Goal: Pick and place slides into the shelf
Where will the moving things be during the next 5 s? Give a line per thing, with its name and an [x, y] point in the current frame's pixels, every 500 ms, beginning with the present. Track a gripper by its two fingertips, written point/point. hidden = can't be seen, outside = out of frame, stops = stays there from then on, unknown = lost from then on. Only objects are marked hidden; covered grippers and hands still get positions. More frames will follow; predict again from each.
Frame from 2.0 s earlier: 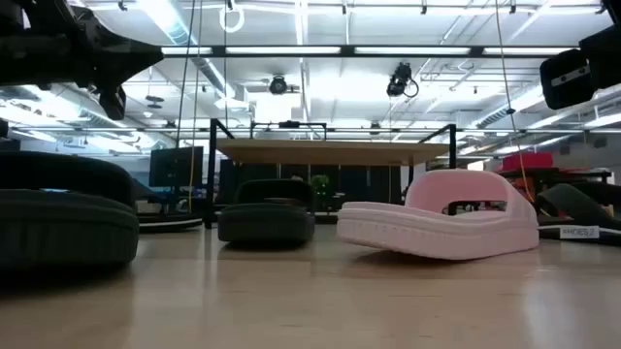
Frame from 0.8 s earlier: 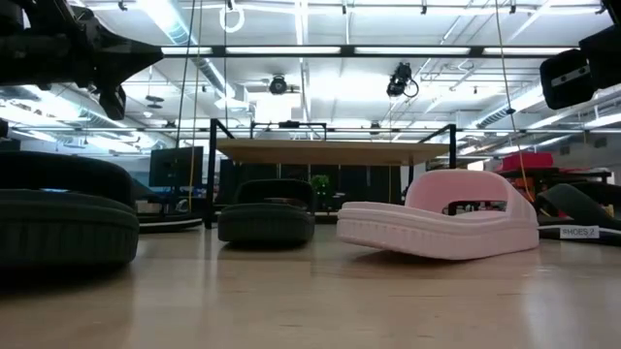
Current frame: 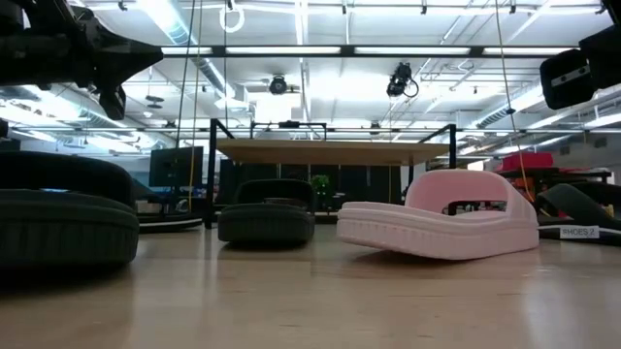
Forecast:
robot's left gripper: [161, 55]/[160, 51] [161, 54]/[160, 51] [161, 54]/[160, 51] [161, 55]/[160, 50] [161, 50]/[159, 47] [159, 57]/[158, 54] outside outside outside [194, 16]/[191, 11] [202, 34]/[198, 24]

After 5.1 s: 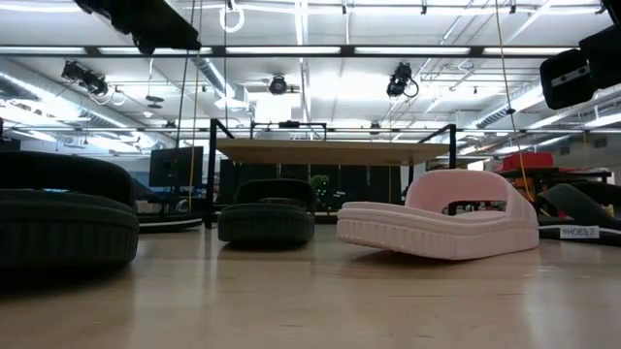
black slide sandal: [267, 212] [267, 212] [267, 212] [267, 212] [267, 212] [267, 212] [267, 212] [266, 212] [260, 209] [263, 146] [271, 72]
robot's left gripper: [201, 46]/[198, 35] [189, 100]/[183, 93] [117, 157]/[117, 152] [113, 180]/[114, 176] [141, 137]/[133, 119] [145, 137]/[132, 121] [223, 121]/[216, 109] [260, 173]/[254, 174] [270, 195]/[267, 204] [286, 163]/[286, 164] [298, 47]/[299, 48]
robot's right gripper: [592, 39]/[588, 41] [592, 39]/[589, 41] [592, 39]/[588, 41] [592, 39]/[589, 41] [555, 42]/[553, 44] outside outside outside/[418, 12] [407, 37]/[406, 44] [412, 58]/[411, 65] [420, 83]/[420, 90]

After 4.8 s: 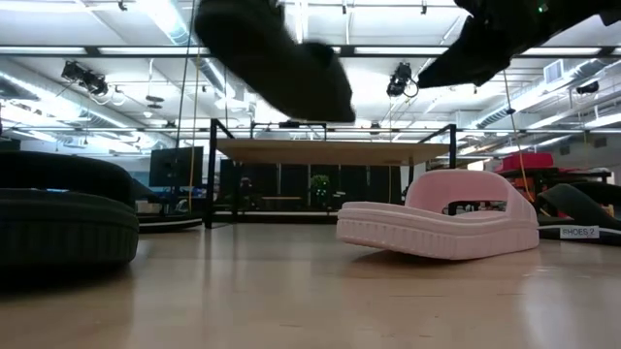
black slide sandal: [277, 60] [264, 89] [253, 118] [245, 130] stops
black slide sandal: [56, 212] [56, 212] [56, 212] [56, 212] [56, 212] [56, 212] [56, 212] [56, 212] [69, 199] [102, 165] [134, 131]
robot's left gripper: [306, 69]/[306, 69] [270, 89]/[271, 89] [247, 127]/[247, 128] [238, 129]/[241, 135] [240, 115]/[243, 126] [224, 86]/[227, 95] [183, 64]/[181, 61] [139, 67]/[135, 68] [134, 69]/[131, 69] stops
robot's right gripper: [418, 78]/[417, 85] [422, 85]/[422, 92] [423, 86]/[422, 93] [422, 86]/[422, 93] [422, 86]/[422, 93] [421, 79]/[419, 88] outside [115, 82]/[123, 83] [67, 179]/[85, 161] [98, 180]/[108, 169] [160, 110]/[161, 110]

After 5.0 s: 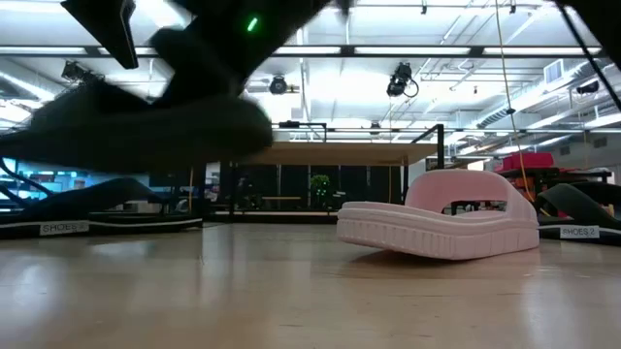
black slide sandal: [134, 131] [274, 46] [326, 58] [303, 118] [297, 123] [295, 122] [292, 125] [289, 129] stops
robot's left gripper: [134, 69]/[131, 69] [133, 69]/[131, 69] [134, 69]/[131, 69] [134, 69]/[131, 69] [134, 69]/[131, 69] [134, 69]/[131, 69] [134, 69]/[131, 69] [134, 69]/[131, 69] [133, 69]/[131, 69] [136, 68]/[136, 67] [202, 48]/[191, 41]
robot's right gripper: [160, 110]/[161, 110] outside [342, 72]/[342, 72] [324, 124]/[324, 124] [316, 129]/[319, 128] [314, 129]/[317, 129] [311, 130]/[319, 129] [307, 127]/[314, 125] [297, 97]/[304, 96] [341, 39]/[346, 42] [435, 5]/[438, 14]

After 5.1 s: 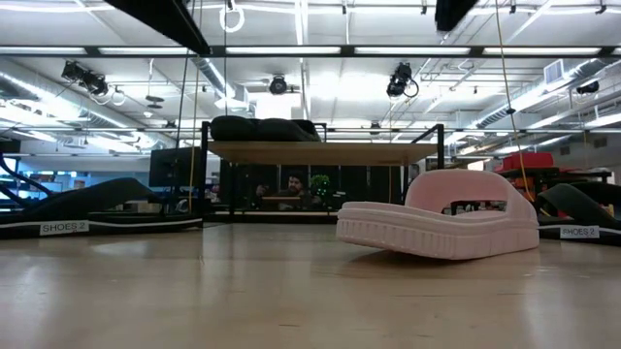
pink slide sandal: hidden hidden hidden hidden hidden hidden hidden [525, 47] [393, 27] [368, 89] [357, 106]
robot's left gripper: [208, 53]/[198, 46] [211, 73]/[205, 70] [219, 82]/[214, 81] [225, 90]/[224, 91] stops
robot's right gripper: [439, 29]/[441, 37] [546, 94]/[548, 97] outside outside outside outside outside outside [399, 5]/[400, 4] [365, 80]/[365, 80] [353, 106]/[353, 105]

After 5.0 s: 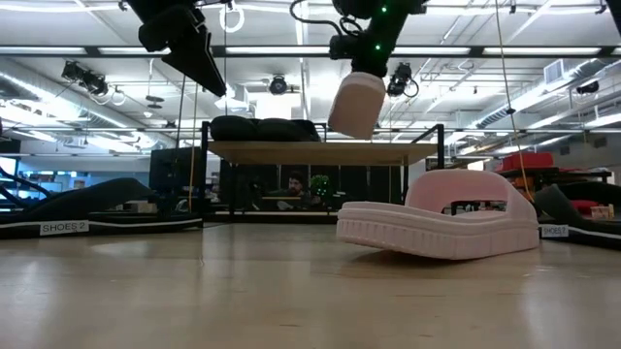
pink slide sandal: [357, 106] [357, 130] [349, 130] [341, 124] [342, 122] [350, 126] [356, 128] stops
robot's right gripper: [353, 106]/[353, 105] [346, 129]/[346, 128] [339, 130]/[340, 127] [337, 128]/[339, 124] [340, 111]/[342, 108] [346, 125]/[348, 123] [343, 132]/[345, 128] [341, 124]/[344, 120] [358, 79]/[362, 80] [388, 119]/[388, 119] [385, 144]/[385, 144]

